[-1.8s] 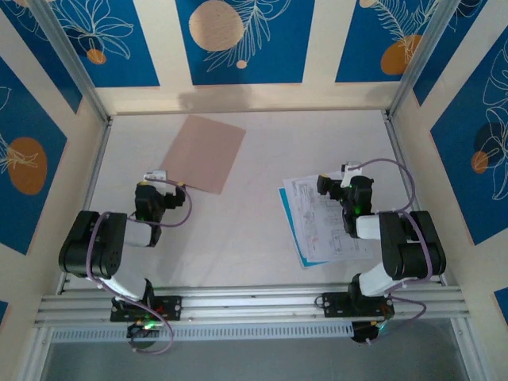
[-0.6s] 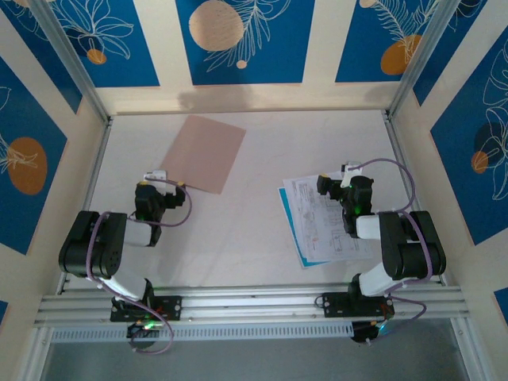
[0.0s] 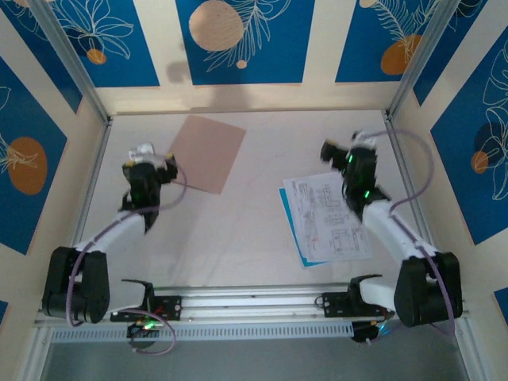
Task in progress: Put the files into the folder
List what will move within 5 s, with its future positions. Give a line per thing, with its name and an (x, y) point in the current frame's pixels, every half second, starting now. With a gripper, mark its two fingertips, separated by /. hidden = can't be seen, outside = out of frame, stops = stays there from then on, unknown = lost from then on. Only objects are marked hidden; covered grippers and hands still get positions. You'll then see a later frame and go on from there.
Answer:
pink folder with metal clip: (203, 153) (203, 153) (206, 155) (213, 172) (215, 186) (209, 198) stops
robot's left gripper: (136, 162)/(166, 157) (174, 154)/(193, 144) (191, 177)/(203, 173) (207, 202)/(219, 197) (206, 216)/(218, 213) (195, 227)/(213, 222) (193, 226)/(212, 218) (190, 236)/(209, 226) (192, 249)/(209, 235) (195, 251)/(202, 237) (195, 250)/(199, 241)
robot's right gripper: (332, 143)/(361, 151) (310, 156)/(328, 172) (284, 180)/(303, 192) (271, 193)/(289, 203) (243, 195)/(261, 203) (230, 195)/(248, 201) (225, 199)/(243, 203) (223, 202)/(241, 206) stops

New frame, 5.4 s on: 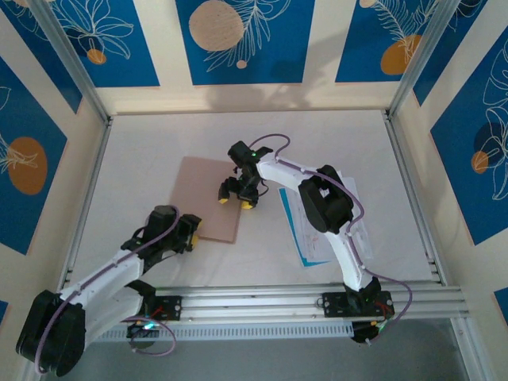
pink folder with metal clip: (209, 199) (209, 198) (209, 196) (210, 195) (209, 193) (209, 193) (212, 191) (220, 187) (228, 183) stops
robot's left gripper: (197, 236)/(201, 223) (198, 236)/(201, 224) (199, 235)/(202, 224) (199, 224)/(200, 221) (200, 218)/(200, 218) (201, 220)/(201, 220) (204, 226)/(207, 215) (219, 192)/(236, 188) (228, 189)/(247, 199) (234, 193)/(234, 193) (223, 190)/(223, 190)
robot's right gripper: (224, 203)/(242, 207) (224, 203)/(242, 207) (224, 203)/(242, 207) (224, 202)/(241, 207) (225, 200)/(238, 206) (233, 199)/(235, 200) (236, 193)/(236, 193) (240, 181)/(241, 182) (245, 172)/(246, 173) (241, 165)/(252, 174) (267, 171)/(273, 178)

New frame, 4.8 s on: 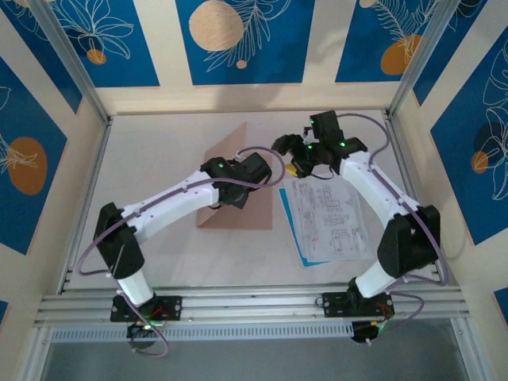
pink folder with metal clip: (236, 183) (227, 185) (218, 187) (209, 193) (206, 195) (208, 197) (216, 200) (223, 202) (227, 202) (228, 202) (232, 202)
white printed sheet: (330, 218) (330, 218) (330, 218) (330, 218) (330, 218) (330, 218) (330, 217) (329, 211) (325, 202) stops
white printed sheet: (322, 213) (322, 213) (322, 213) (322, 213) (322, 213) (322, 213) (323, 212) (321, 206) (316, 197) stops
blue sheet with white border: (321, 221) (321, 221) (321, 221) (321, 221) (321, 221) (321, 221) (321, 220) (319, 214) (315, 203) stops
robot's left gripper: (227, 190)/(228, 190) (215, 189)/(215, 190) (147, 197)/(166, 192) (135, 199)/(149, 185) (224, 202)/(230, 201) (242, 219)/(245, 219) (254, 226)/(256, 226) (268, 225)/(268, 225) (267, 216)/(276, 217) (221, 188)/(232, 187) (232, 195)/(242, 195)
robot's right gripper: (271, 152)/(284, 167) (250, 200)/(255, 204) (252, 203)/(256, 206) (250, 197)/(257, 202) (294, 199)/(302, 207) (312, 237)/(321, 248) (319, 236)/(327, 247) (315, 229)/(323, 239) (310, 218)/(317, 227) (319, 200)/(326, 211) (330, 205)/(337, 215)

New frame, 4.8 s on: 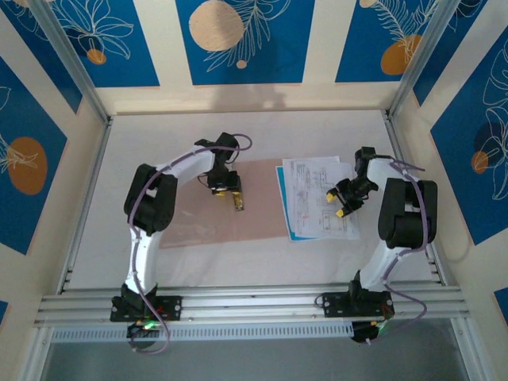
pink folder with metal clip: (229, 202) (237, 203) (251, 203) (255, 201) stops
white printed sheet: (325, 199) (321, 198) (317, 197) (315, 196) (314, 196) (314, 196) (314, 196) (314, 196) (314, 196) (312, 193) (284, 190)
robot's left gripper: (226, 194)/(237, 193) (238, 197)/(247, 196) (251, 196)/(259, 194) (256, 194)/(265, 190) (264, 184)/(274, 180) (285, 194)/(294, 192) (285, 198)/(294, 197) (285, 203)/(293, 202) (290, 204)/(290, 204) (289, 194)/(289, 194) (259, 192)/(259, 192)
robot's right gripper: (330, 202)/(337, 212) (326, 205)/(334, 215) (319, 205)/(327, 215) (319, 205)/(326, 215) (324, 189)/(332, 199) (328, 193)/(336, 203) (327, 197)/(335, 206) (325, 199)/(333, 208) (325, 198)/(333, 208) (327, 181)/(338, 193) (315, 175)/(326, 186)

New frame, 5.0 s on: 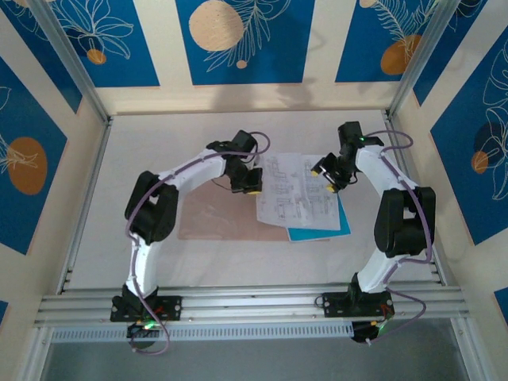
white printed sheet: (284, 190) (259, 191) (248, 194) (246, 195) (243, 197) (242, 196) (242, 198) (241, 200) (240, 201) (246, 185) (250, 164)
robot's left gripper: (259, 192)/(259, 192) (233, 196)/(233, 196) (223, 199)/(223, 199) (217, 201)/(217, 201) (218, 201)/(218, 201) (219, 202)/(219, 202) (219, 204)/(219, 204) (218, 207)/(218, 207) (218, 208)/(218, 208) (204, 200)/(214, 198) (177, 224)/(177, 224)
robot's right gripper: (315, 175)/(326, 186) (292, 175)/(303, 184) (273, 176)/(285, 185) (265, 179)/(277, 187) (260, 184)/(271, 191) (257, 182)/(266, 189) (256, 187)/(265, 194) (254, 199)/(263, 205) (254, 210)/(259, 213) (263, 201)/(264, 201) (266, 177)/(267, 177)

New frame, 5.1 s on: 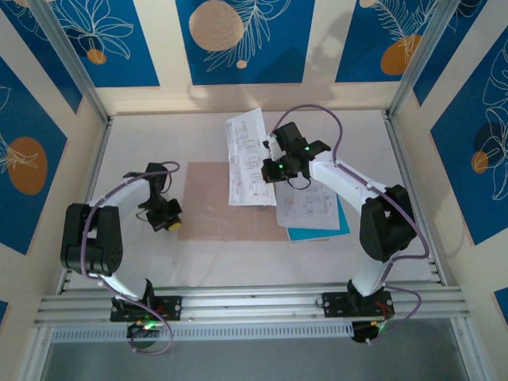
white printed sheet: (250, 160) (228, 162) (228, 169) (235, 178) (239, 186) (236, 189) (231, 191) (226, 194) (220, 196) (215, 197) (213, 197)
robot's left gripper: (177, 227)/(177, 227) (177, 236)/(177, 236) (180, 241)/(180, 241) (180, 242)/(180, 242) (174, 235)/(174, 235) stops
robot's right gripper: (265, 176)/(265, 175) (244, 173)/(244, 172) (240, 178)/(240, 178) (248, 190)/(249, 189) (255, 198)/(256, 198) (252, 200)/(252, 200) (247, 202)/(247, 202) (243, 204)/(243, 204) (239, 204)/(240, 204) (234, 209)/(234, 209) (232, 208)/(233, 208)

